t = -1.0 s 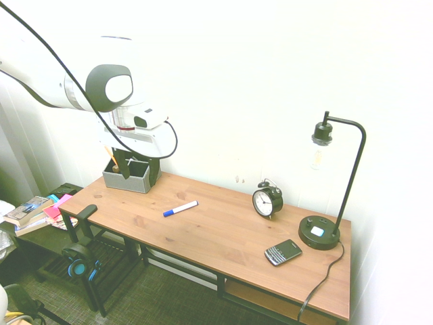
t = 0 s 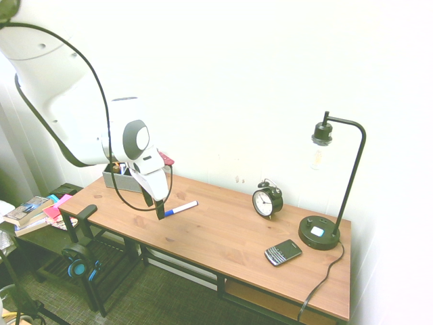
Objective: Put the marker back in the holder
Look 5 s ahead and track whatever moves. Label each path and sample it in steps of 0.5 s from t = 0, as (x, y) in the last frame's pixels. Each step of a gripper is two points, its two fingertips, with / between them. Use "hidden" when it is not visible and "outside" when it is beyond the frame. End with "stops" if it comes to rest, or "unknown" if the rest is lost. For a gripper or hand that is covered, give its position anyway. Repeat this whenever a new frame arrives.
white marker with blue cap: (181, 209) (181, 209) (181, 209) (181, 209) (172, 200) (149, 172) (132, 165) (133, 171) (134, 173) stops
gripper: (161, 215)/(150, 203) (165, 213)/(156, 201) (170, 216)/(164, 207) (173, 214)/(169, 209) (170, 211)/(169, 210) (138, 171)/(137, 169) (120, 164)/(120, 163) (124, 169)/(124, 167) (127, 169)/(127, 167) (125, 162)/(123, 154) (123, 167)/(107, 154)

